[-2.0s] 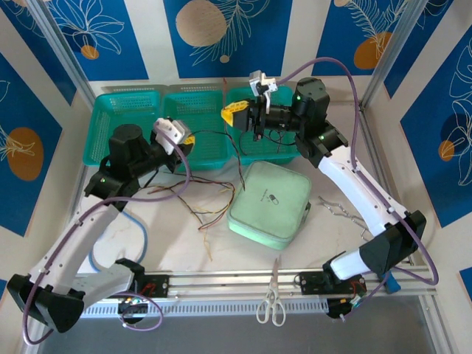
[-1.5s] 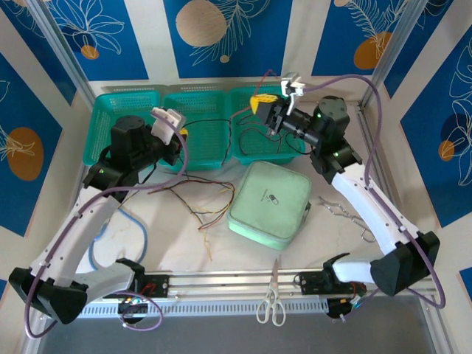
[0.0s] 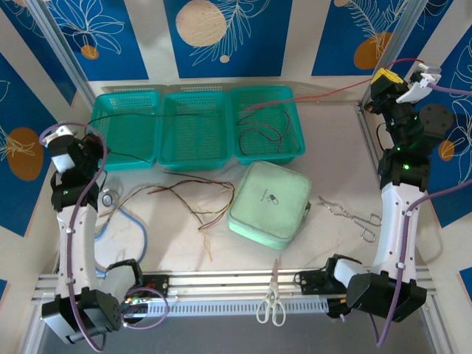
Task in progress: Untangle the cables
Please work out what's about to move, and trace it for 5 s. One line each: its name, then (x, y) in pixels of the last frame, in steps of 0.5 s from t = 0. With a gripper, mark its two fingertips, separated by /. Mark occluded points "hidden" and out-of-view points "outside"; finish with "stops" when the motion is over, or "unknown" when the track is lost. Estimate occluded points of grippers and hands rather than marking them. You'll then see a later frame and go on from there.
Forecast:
red wire: (336, 88) (378, 83) (327, 72) (302, 96) (277, 119) (261, 132) stops
black wire: (129, 130) (118, 134) (114, 124) (117, 125) (120, 127) (123, 127) (126, 125) (121, 116) (118, 105) (118, 101) (119, 100)
robot's left gripper: (94, 138)/(94, 137) (91, 139)/(91, 139) (86, 122)/(86, 122) (90, 121)/(91, 121) (95, 122)/(96, 122) (102, 122)/(102, 122) (108, 121)/(108, 121) (94, 105)/(95, 105) (97, 97)/(98, 97) (98, 104)/(99, 104) (101, 112)/(101, 111)
robot's right gripper: (384, 71)/(384, 71) (384, 74)/(384, 74) (330, 54)/(330, 54) (288, 47)/(288, 47) (261, 109)/(261, 109) (259, 134)/(259, 134) (257, 131)/(264, 134) (268, 110)/(277, 114) (268, 109)/(277, 113) (271, 98)/(279, 101) (274, 99)/(282, 102)

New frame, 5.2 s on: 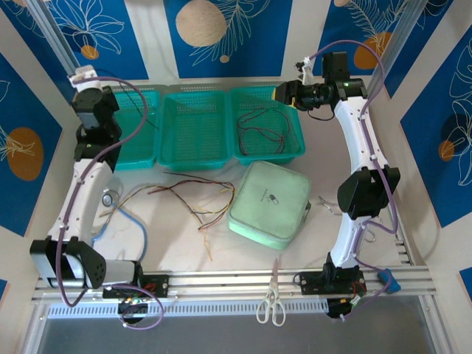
black wire: (119, 100) (112, 91) (112, 105) (122, 121) (135, 131) (135, 132) (135, 133) (135, 134) (136, 135) stops
robot's left gripper: (87, 87)/(87, 86) (64, 67)/(65, 67) (79, 79)/(79, 79) (104, 100)/(104, 100) (128, 128)/(129, 128) (132, 130)/(133, 131) (124, 134)/(139, 133) (111, 123)/(136, 119) (138, 134)/(162, 132) (167, 182)/(185, 181) (168, 206)/(184, 201)
robot's right gripper: (273, 98)/(282, 101) (267, 96)/(276, 99) (266, 97)/(275, 100) (265, 98)/(274, 100) (264, 107)/(273, 110) (268, 106)/(277, 109) (269, 107)/(278, 110) (269, 112)/(278, 115) (258, 140)/(268, 142) (252, 171)/(263, 172) (229, 206)/(239, 204)

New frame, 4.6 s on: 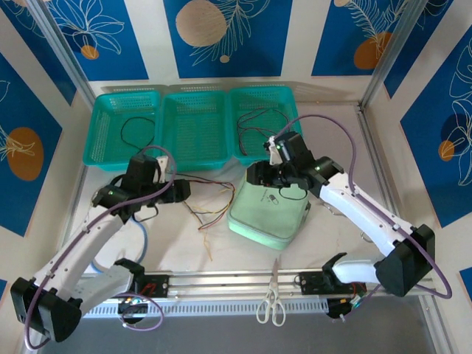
black wire: (208, 192) (208, 192) (208, 192) (208, 192) (208, 192) (208, 191) (208, 191) (208, 183) (205, 170) (208, 165) (213, 167)
yellow wire: (215, 200) (215, 200) (215, 200) (215, 200) (215, 200) (215, 198) (214, 197) (211, 181) (206, 158) (210, 153) (220, 158)
red wire: (205, 196) (205, 196) (205, 196) (205, 196) (205, 196) (205, 196) (205, 196) (205, 187) (205, 181) (207, 182) (210, 185)
robot's left gripper: (169, 190)/(187, 189) (165, 205)/(182, 200) (158, 203)/(175, 195) (152, 200)/(166, 191) (152, 202)/(166, 192) (152, 202)/(166, 193) (152, 202)/(167, 193) (154, 199)/(168, 190) (155, 171)/(167, 163) stops
robot's right gripper: (249, 176)/(260, 177) (223, 215)/(233, 213) (203, 221)/(215, 216) (209, 210)/(215, 199) (211, 219)/(214, 211) (212, 216)/(214, 211) (210, 204)/(210, 203) (209, 184)/(209, 183) (203, 155)/(203, 155) (196, 136)/(196, 136) (202, 158)/(203, 158)

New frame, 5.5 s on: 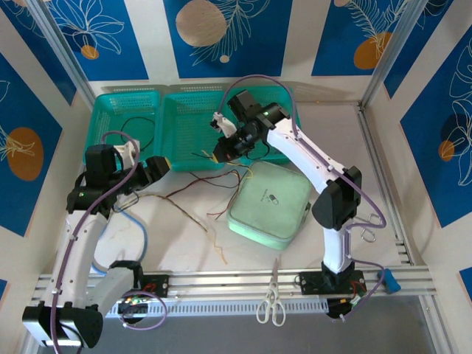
black wire: (219, 170) (224, 167) (226, 161) (211, 146) (199, 146) (199, 151) (199, 156) (194, 161) (193, 165) (195, 164) (197, 161)
yellow wire: (230, 164) (236, 162) (236, 155) (209, 137) (195, 139) (193, 145) (191, 149) (184, 154) (183, 157) (188, 158) (191, 157)
robot's left gripper: (157, 172)/(169, 165) (157, 173)/(169, 165) (157, 173)/(169, 165) (158, 162)/(168, 154) (159, 135)/(164, 130) (161, 121)/(163, 117) (162, 122)/(165, 118) (166, 120)/(167, 119) (171, 120)/(171, 120) (180, 123)/(180, 123) (184, 119)/(184, 119)
robot's right gripper: (217, 160)/(218, 160) (228, 169)/(228, 169) (221, 153)/(221, 153) (199, 125)/(199, 124) (188, 129)/(188, 129) (187, 134)/(188, 134) (185, 139)/(185, 139) (182, 144)/(184, 143) (199, 128)/(206, 125) (186, 127)/(190, 129) (182, 135)/(184, 137)

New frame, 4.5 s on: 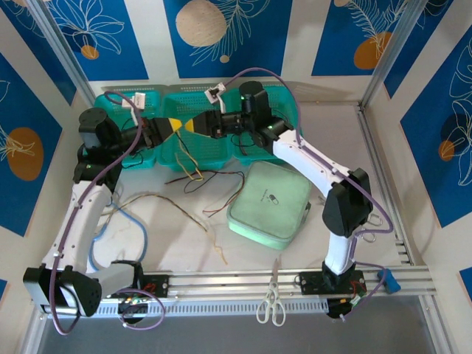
black wire: (195, 164) (197, 161) (198, 161) (201, 161) (199, 154) (197, 150) (196, 164) (189, 168) (177, 158) (165, 149) (166, 150)
yellow wire: (188, 158) (191, 157) (191, 156) (195, 153) (209, 137) (226, 121) (260, 114) (268, 109) (251, 104) (234, 100) (199, 108)
robot's left gripper: (181, 123)/(181, 123) (184, 119)/(184, 119) (186, 118)/(186, 118) (186, 118)/(186, 118) (179, 120)/(179, 120) (168, 127)/(168, 127) (154, 130)/(154, 130) (144, 135)/(145, 135) (140, 103)/(140, 103) (121, 85)/(121, 85) (119, 87)/(119, 87)
robot's right gripper: (186, 127)/(190, 129) (182, 135)/(184, 137) (181, 136)/(182, 138) (183, 135)/(183, 135) (228, 114)/(228, 114) (266, 103)/(266, 103) (299, 94)/(299, 94) (338, 85)/(338, 85) (321, 86)/(321, 86) (269, 78)/(269, 78) (217, 87)/(217, 87)

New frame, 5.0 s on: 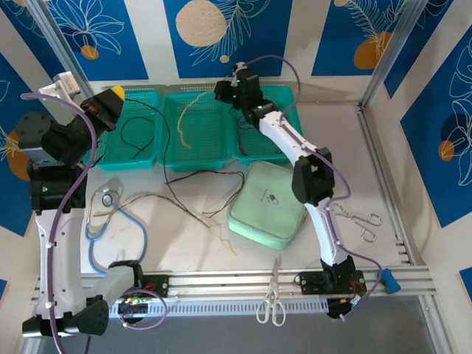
black wire: (166, 150) (166, 148) (149, 114) (126, 94) (102, 74) (129, 107) (122, 105) (118, 104) (118, 107) (122, 118) (126, 128)
yellow wire: (199, 108) (198, 136) (206, 131) stops
robot's left gripper: (119, 87)/(119, 87) (118, 86)/(118, 86) (95, 57)/(96, 57) (55, 16)/(55, 16) outside (93, 57)/(93, 57) (78, 49)/(78, 49) (84, 43)/(84, 43) (96, 54)/(96, 54) (98, 77)/(98, 77) (117, 111)/(117, 111)
robot's right gripper: (217, 86)/(217, 86) (202, 116)/(211, 117) (206, 107)/(218, 109) (216, 97)/(228, 99) (219, 99)/(231, 101) (221, 106)/(232, 108) (218, 106)/(229, 108) (206, 116)/(217, 116) (211, 114)/(221, 114) (213, 115)/(223, 116) (214, 119)/(225, 119)

